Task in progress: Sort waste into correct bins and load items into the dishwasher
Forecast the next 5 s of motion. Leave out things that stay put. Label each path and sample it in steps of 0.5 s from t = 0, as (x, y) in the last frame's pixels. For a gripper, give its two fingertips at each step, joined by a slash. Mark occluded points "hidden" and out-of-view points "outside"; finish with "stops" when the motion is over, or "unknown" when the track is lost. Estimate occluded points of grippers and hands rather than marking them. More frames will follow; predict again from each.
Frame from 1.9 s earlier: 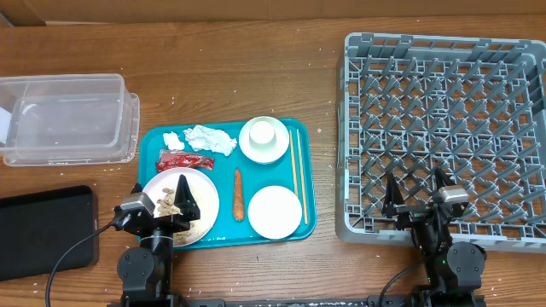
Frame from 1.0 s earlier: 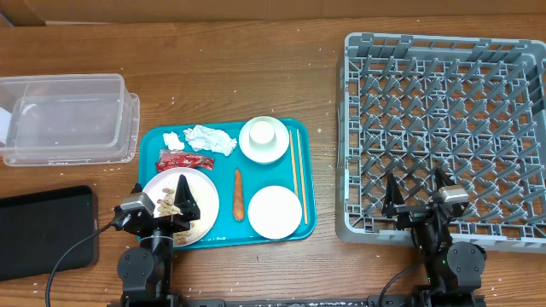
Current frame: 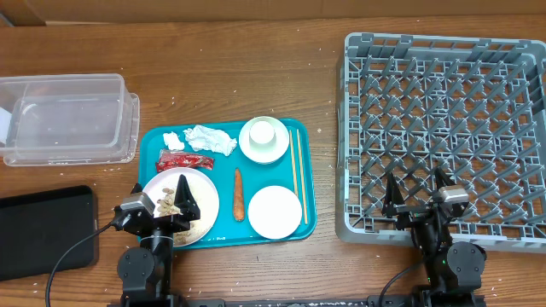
robot's left gripper: (141, 185)/(182, 176) (141, 184)/(182, 176) (157, 166)/(181, 172) (147, 151)/(187, 142) (157, 122)/(203, 111) (175, 175)/(216, 155) (171, 189)/(212, 168) (180, 195)/(219, 175) (189, 193)/(219, 179) (202, 193)/(226, 184) (204, 195)/(227, 188)

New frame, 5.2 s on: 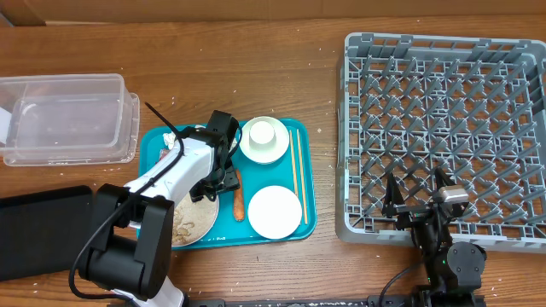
large pale pink plate: (179, 206) (179, 206) (179, 206) (179, 206) (177, 204) (175, 200) (172, 196) (166, 194) (157, 196) (130, 196) (97, 194)
rice and peanut shell scraps: (176, 217) (176, 217) (176, 217) (176, 217) (174, 215) (172, 212) (169, 208) (163, 206) (154, 210) (127, 209) (95, 207)
robot's left gripper: (201, 196)/(225, 188) (200, 191)/(220, 185) (202, 190)/(219, 185) (205, 187)/(218, 184) (209, 186)/(214, 184) (211, 187)/(211, 187) (208, 188)/(209, 188) (207, 182)/(207, 182) (196, 188)/(196, 188) (175, 171)/(176, 171) (129, 168)/(129, 168)

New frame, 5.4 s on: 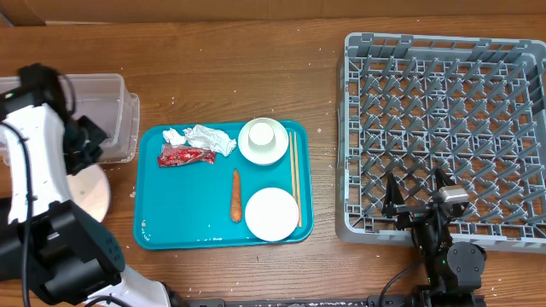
large pale pink plate: (72, 193) (57, 197) (48, 200) (42, 197) (29, 196) (21, 198) (26, 196) (27, 223) (63, 211) (128, 194) (164, 185)
rice and peanut shell scraps: (70, 206) (59, 214) (55, 223) (59, 228) (58, 229) stops
robot's left gripper: (97, 162)/(97, 162) (77, 161)/(77, 161) (53, 168)/(53, 168) (24, 171)/(24, 171) outside outside outside outside (56, 175)/(56, 175) (153, 160)/(153, 160) (199, 165)/(199, 165)

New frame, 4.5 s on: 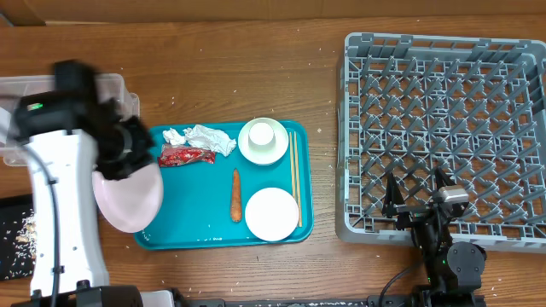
large pale pink plate: (128, 194) (164, 185) (175, 188) (183, 192) stops
robot's left gripper: (153, 160)/(153, 160) (199, 165)/(199, 165) (212, 176)/(212, 176) (210, 177)/(216, 176) (208, 159)/(218, 157) (178, 112)/(221, 98) (176, 119)/(205, 108) (207, 164)/(242, 161) (206, 173)/(243, 170) (219, 188)/(250, 186) (225, 193)/(252, 193)

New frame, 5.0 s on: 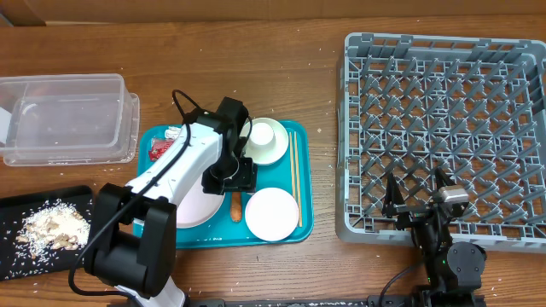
orange carrot: (235, 196) (235, 196) (235, 196) (235, 195) (209, 172) (149, 155) (96, 192) (43, 229) (45, 240) stops
robot's left gripper: (225, 193)/(252, 193) (228, 195)/(253, 194) (229, 199)/(251, 198) (233, 206)/(242, 205) (229, 183)/(237, 182) (104, 156)/(110, 150) (17, 223)/(19, 215) (46, 237)/(47, 229) (42, 238)/(45, 223) (19, 191)/(23, 171) (82, 149)/(107, 109)
robot's right gripper: (390, 174)/(435, 168) (390, 174)/(435, 168) (390, 174)/(435, 168) (390, 174)/(435, 168) (390, 174)/(435, 168) (390, 174)/(435, 168) (390, 174)/(435, 168) (390, 174)/(435, 168) (390, 174)/(435, 168) (390, 174)/(435, 168) (381, 177)/(426, 161)

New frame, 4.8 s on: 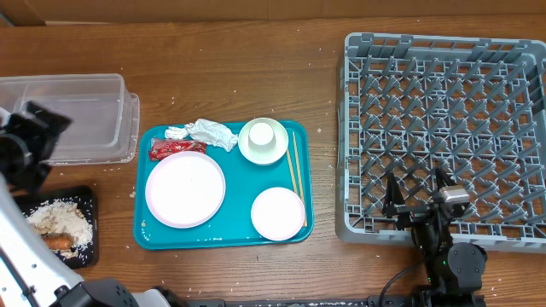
robot's left gripper: (53, 164)/(72, 119) (114, 133)/(142, 103) (181, 139)/(225, 131) (182, 133)/(226, 124) (155, 136)/(197, 118) (132, 142)/(172, 119) (118, 146)/(158, 120) (76, 156)/(117, 128) (75, 161)/(117, 133) stops
robot's right gripper: (390, 173)/(435, 167) (355, 217)/(385, 177) (370, 193)/(400, 167) (421, 193)/(453, 161) (407, 91)/(452, 68) (297, 69)/(326, 68) (264, 103)/(302, 101) (250, 127)/(290, 121) (246, 132)/(285, 126) (245, 141)/(279, 135) (246, 132)/(271, 128)

